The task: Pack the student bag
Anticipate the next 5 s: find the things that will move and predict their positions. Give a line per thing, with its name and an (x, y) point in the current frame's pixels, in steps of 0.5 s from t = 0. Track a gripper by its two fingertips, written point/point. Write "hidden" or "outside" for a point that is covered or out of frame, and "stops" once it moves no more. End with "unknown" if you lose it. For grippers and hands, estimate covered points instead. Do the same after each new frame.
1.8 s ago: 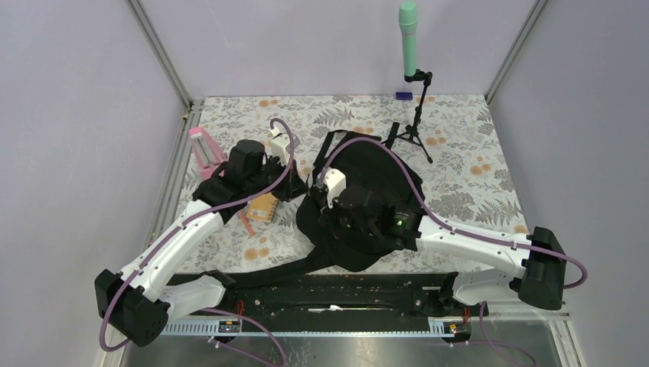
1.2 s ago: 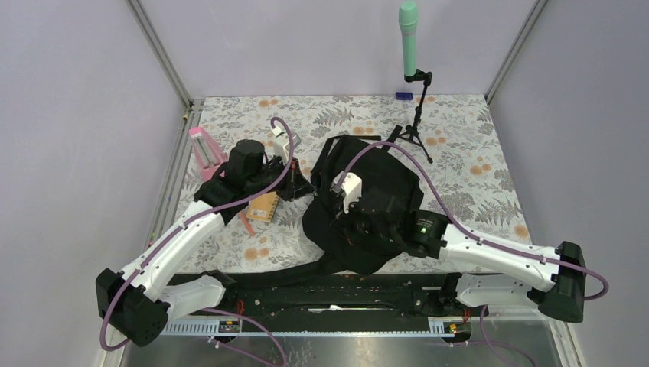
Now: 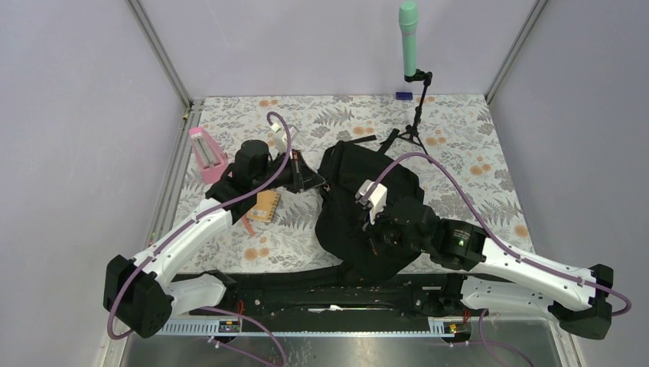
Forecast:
robot's left gripper: (324, 178)/(324, 178) (320, 176)/(321, 176) (321, 176)/(321, 176) (307, 173)/(307, 173) (291, 165)/(303, 163) (310, 182)/(325, 185) (352, 232)/(360, 237) (357, 255)/(364, 259) (381, 259)/(394, 277) (383, 268)/(393, 291) (364, 227)/(384, 252)
robot's right gripper: (351, 234)/(351, 234) (358, 236)/(358, 236) (359, 237)/(359, 237) (356, 245)/(356, 245) (346, 258)/(352, 247) (361, 224)/(384, 211) (381, 201)/(407, 199) (399, 190)/(421, 195) (400, 196)/(414, 200) (404, 198)/(411, 200) (403, 197)/(419, 201)

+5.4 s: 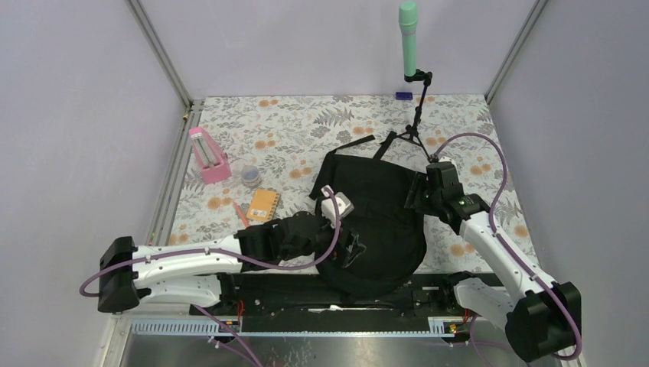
robot's left gripper: (346, 225)/(365, 248) (363, 257)/(376, 284) (372, 274)/(375, 281) (374, 278)/(374, 279) (374, 279)/(374, 280) (374, 279)/(375, 280) (375, 279)/(375, 280) (374, 279)/(375, 280) (374, 279)/(374, 280) (363, 255)/(375, 283) (334, 214)/(355, 230)
robot's right gripper: (404, 200)/(420, 204) (406, 202)/(414, 204) (410, 200)/(411, 201) (410, 194)/(412, 195) (407, 191)/(414, 192) (406, 195)/(407, 195) (374, 189)/(374, 189) (337, 184)/(337, 184) (323, 179)/(323, 179) (329, 168)/(351, 162) (380, 190)/(401, 190)

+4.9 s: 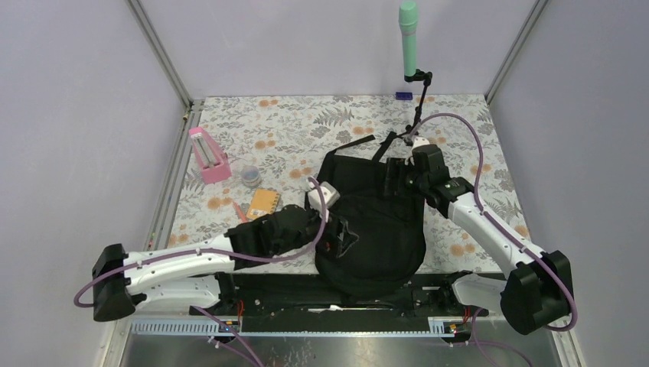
robot's left gripper: (337, 217)/(358, 236) (319, 207)/(341, 218) (319, 211)/(342, 221) (321, 207)/(345, 218) (342, 190)/(364, 207) (358, 186)/(374, 201) (368, 185)/(368, 185) (366, 178)/(366, 178) (363, 178)/(363, 179) (360, 181)/(361, 182) (358, 183)/(359, 184)
robot's right gripper: (380, 187)/(401, 186) (365, 192)/(378, 191) (359, 206)/(361, 204) (362, 224)/(362, 224) (362, 225)/(362, 225) (364, 226)/(364, 226) (368, 223)/(369, 223) (375, 215)/(375, 215) (375, 221)/(383, 219) (379, 215)/(393, 207) (378, 205)/(394, 196)

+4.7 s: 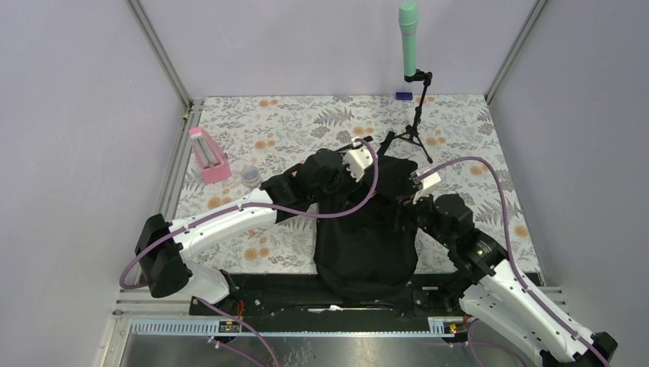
robot's left gripper: (360, 182)/(360, 183) (358, 183)/(359, 184) (356, 186)/(358, 187) (336, 178)/(355, 194) (331, 187)/(352, 201) (335, 188)/(352, 198) (329, 192)/(346, 201) (264, 187)/(293, 187) (238, 191)/(265, 182) (239, 178)/(263, 167) (247, 179)/(262, 173)
robot's right gripper: (381, 209)/(398, 200) (376, 201)/(392, 191) (387, 186)/(389, 185) (390, 185)/(390, 185) (384, 187)/(393, 184) (370, 201)/(385, 195) (371, 208)/(386, 201) (374, 206)/(390, 198) (378, 207)/(394, 198) stops

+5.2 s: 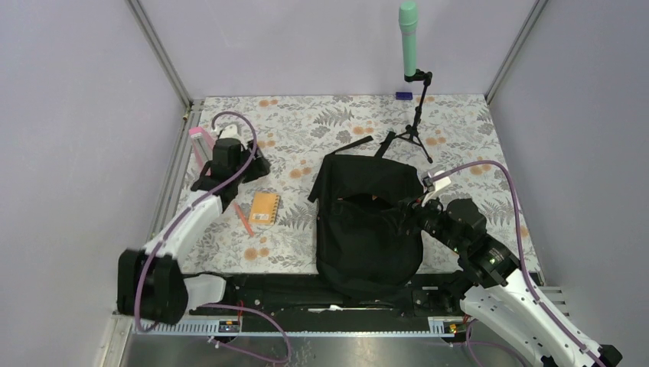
small clear plastic jar: hidden (333, 213) (348, 228) (354, 233) (356, 231) (398, 204) (401, 211) (385, 211) (366, 209) (368, 199) (366, 195)
robot's left gripper: (254, 169)/(269, 164) (328, 205)/(339, 219) (345, 222)/(354, 241) (351, 220)/(359, 239) (349, 210)/(362, 239) (327, 169)/(349, 196) (345, 175)/(364, 199) (359, 185)/(361, 186) stops
robot's right gripper: (380, 212)/(397, 202) (362, 208)/(376, 207) (352, 218)/(364, 221) (348, 223)/(357, 225) (349, 224)/(357, 225) (395, 199)/(410, 198) (394, 211)/(409, 211) (385, 211)/(399, 210) (361, 207)/(376, 205) (362, 196)/(380, 195) (352, 190)/(381, 188)

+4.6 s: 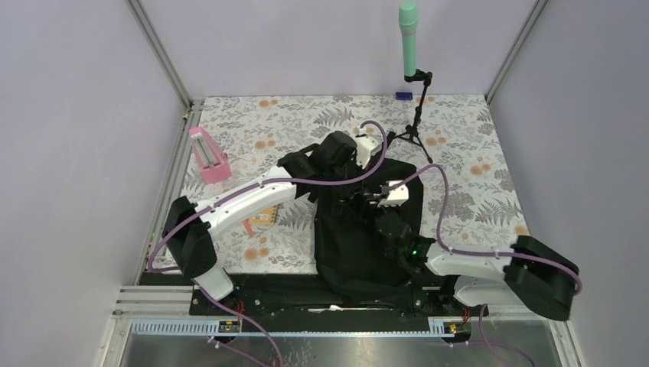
robot's left gripper: (361, 188)/(362, 189) (360, 187)/(361, 187) (357, 184)/(357, 185) (357, 186)/(357, 186) (357, 186)/(357, 186) (337, 172)/(357, 189) (268, 173)/(297, 176) (227, 209)/(252, 197) (236, 214)/(248, 207) (239, 215)/(246, 211) (238, 218)/(243, 215)
robot's right gripper: (362, 195)/(380, 194) (352, 191)/(380, 188) (360, 199)/(389, 193) (373, 199)/(401, 189) (374, 186)/(387, 180) (385, 184)/(385, 184) stops

